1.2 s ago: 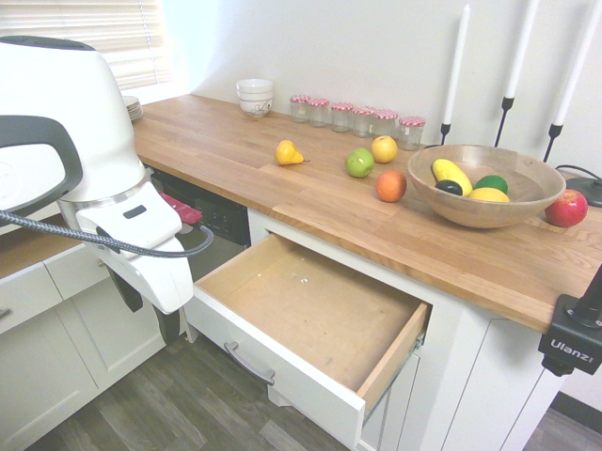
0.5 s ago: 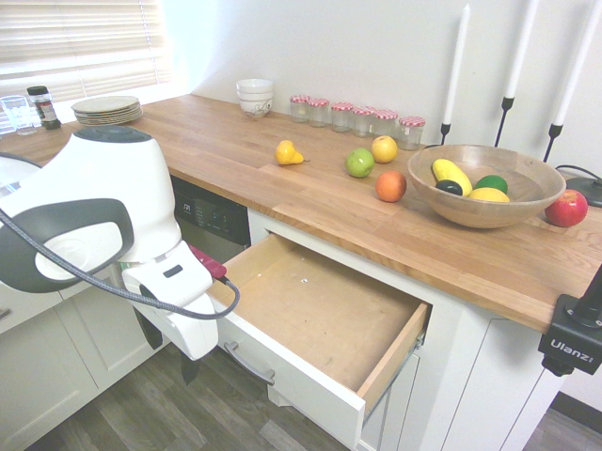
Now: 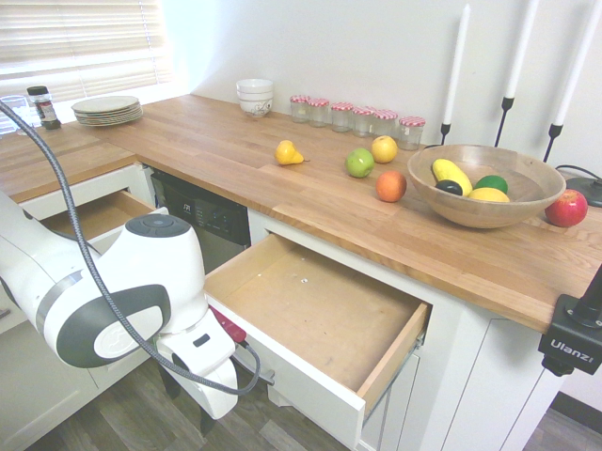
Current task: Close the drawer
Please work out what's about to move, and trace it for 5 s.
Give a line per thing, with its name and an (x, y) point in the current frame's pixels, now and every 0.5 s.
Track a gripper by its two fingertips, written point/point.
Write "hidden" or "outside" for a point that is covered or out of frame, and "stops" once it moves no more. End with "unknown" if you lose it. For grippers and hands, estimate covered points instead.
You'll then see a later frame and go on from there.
white wooden drawer with metal handle: (303, 330) (303, 330) (303, 330) (303, 330) (303, 330) (307, 326) (319, 315) (329, 304) (338, 296) (342, 292) (344, 289)
gripper: (208, 423)/(179, 393) (221, 439)/(193, 410) (225, 433)/(203, 411) (220, 424)/(210, 414) (227, 404)/(227, 404) (252, 376)/(252, 376) (269, 350)/(269, 350) (296, 323)/(296, 323) (313, 308)/(313, 308) (321, 299)/(321, 299) (327, 293)/(327, 293)

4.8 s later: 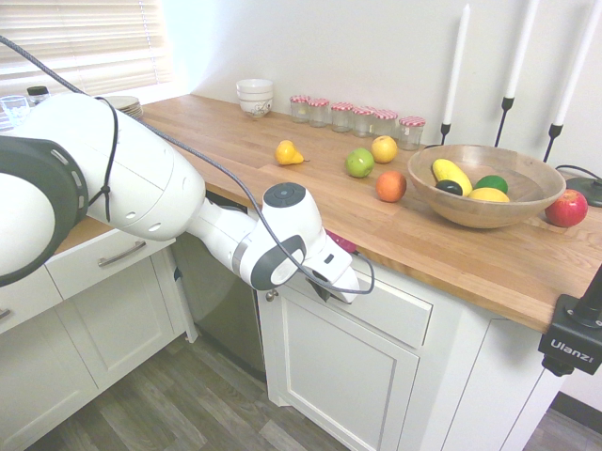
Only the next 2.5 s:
gripper: (325, 296)/(325, 296) (313, 317)/(313, 317) (288, 342)/(288, 342) (255, 350)/(255, 350) (254, 347)/(253, 345) unknown

